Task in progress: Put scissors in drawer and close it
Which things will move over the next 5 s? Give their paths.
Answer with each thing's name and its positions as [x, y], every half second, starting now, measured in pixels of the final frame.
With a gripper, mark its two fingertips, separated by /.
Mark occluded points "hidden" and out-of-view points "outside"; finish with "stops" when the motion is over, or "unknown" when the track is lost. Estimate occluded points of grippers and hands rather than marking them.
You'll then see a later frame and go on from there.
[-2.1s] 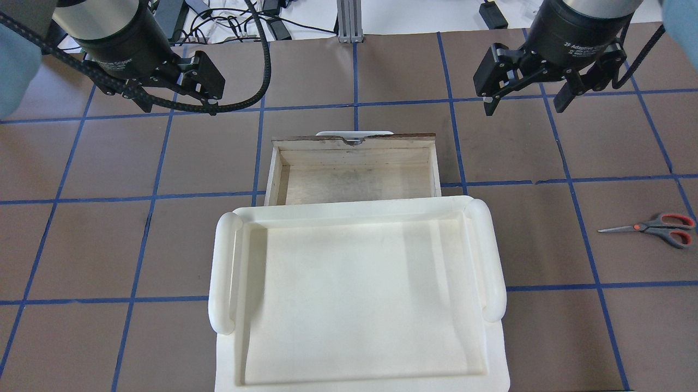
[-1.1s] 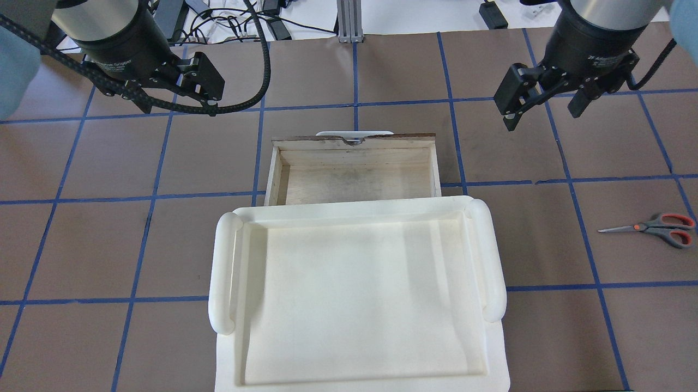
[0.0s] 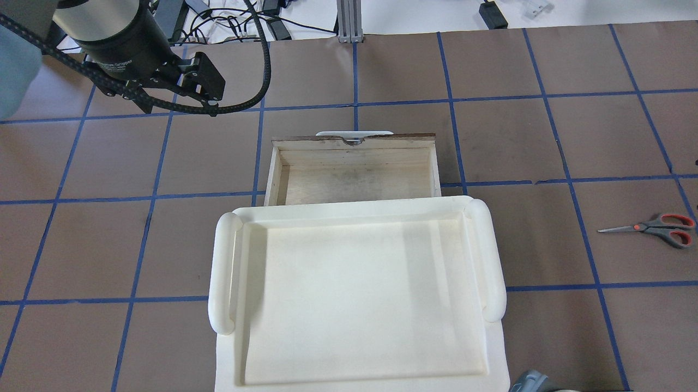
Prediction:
grey and orange scissors: [657, 229] [657, 229] [657, 229] [657, 229] [657, 229] [657, 229] [657, 229] [660, 229] [663, 229] [662, 203] [659, 166]
robot's right gripper: outside outside/[694, 173] [692, 233]/[673, 192] [669, 235]/[652, 197] [666, 239]/[649, 201] [670, 243]/[653, 205] [672, 250]/[657, 212] [669, 242]/[660, 219] [670, 234]/[664, 221] [685, 218]/[680, 204] [692, 177]/[687, 161]

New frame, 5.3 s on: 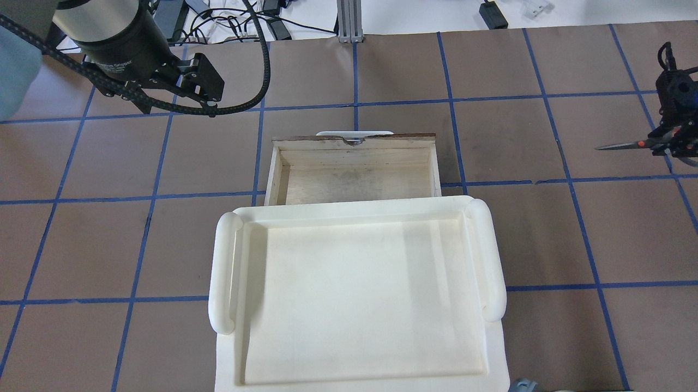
grey and orange scissors: [658, 146] [580, 144] [502, 142] [424, 139] [389, 161] [366, 180] [367, 189] [363, 188] stops
robot's left gripper: [159, 114]/[217, 116] [160, 117]/[217, 119] [164, 117]/[221, 119] [160, 117]/[217, 118] [162, 119]/[219, 119] [164, 120]/[221, 120] [164, 119]/[220, 119] [170, 122]/[226, 120] [176, 119]/[230, 117] stops
robot's right gripper: [667, 151]/[663, 135] [581, 121]/[579, 104] [498, 132]/[497, 115] [422, 149]/[422, 133] [372, 172]/[373, 157] [369, 189]/[370, 174] [370, 197]/[371, 183] [365, 196]/[367, 181] [359, 201]/[360, 187] [358, 206]/[361, 185] [366, 183]/[375, 142]

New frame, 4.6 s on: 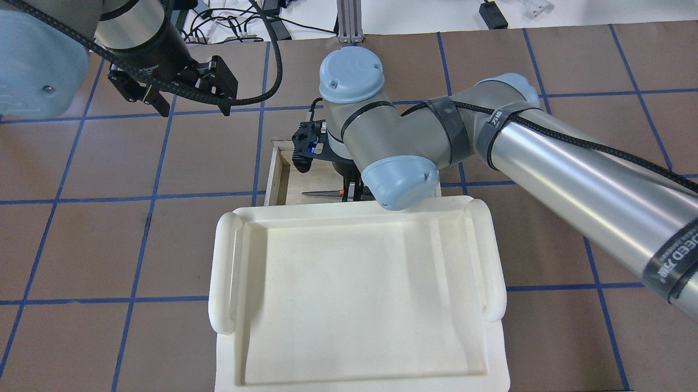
robot's left gripper: [177, 117]/[231, 114] [175, 115]/[229, 113] [197, 97]/[248, 95] [255, 81]/[301, 78] [304, 93]/[346, 86] [329, 112]/[367, 103] [335, 128]/[372, 121] [336, 136]/[372, 132] [337, 140]/[372, 137] [337, 144]/[372, 141] [341, 153]/[378, 150]
robot's right gripper: [358, 206]/[361, 182] [373, 174]/[383, 133] [452, 133]/[473, 93] [494, 108]/[543, 81] [503, 107]/[565, 93] [496, 113]/[560, 102] stops

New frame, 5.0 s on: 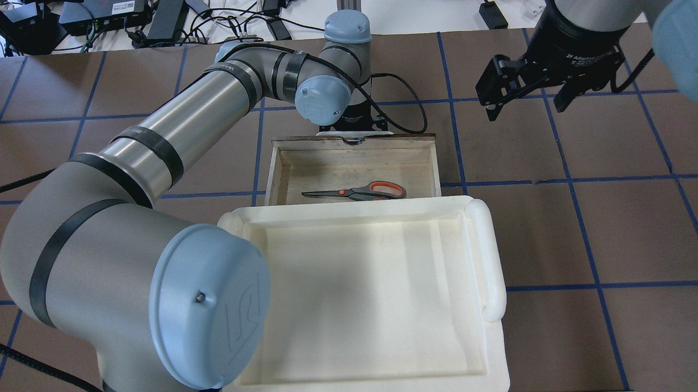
grey and orange scissors: [360, 193] [359, 198] [358, 203] [358, 208] hidden hidden hidden hidden hidden hidden hidden
wooden drawer with white handle: [353, 174] [351, 179] [351, 185] [351, 191] [350, 203] [350, 230] hidden hidden hidden hidden hidden
robot's left gripper: [341, 153]/[377, 150] [343, 155]/[381, 152] [343, 155]/[382, 153] [343, 155]/[384, 153] [341, 164]/[383, 162] [338, 190]/[381, 189] [337, 213]/[382, 215] [339, 203]/[386, 204] [333, 163]/[382, 162] [288, 125]/[340, 126] [232, 128]/[288, 131]
robot's right gripper: [494, 115]/[557, 106] [494, 116]/[557, 107] [493, 116]/[556, 107] [493, 116]/[556, 108] [493, 116]/[556, 108] [493, 116]/[556, 108] [493, 116]/[556, 108] [493, 116]/[556, 108] [493, 115]/[556, 107] [493, 105]/[559, 98] [502, 104]/[571, 95]

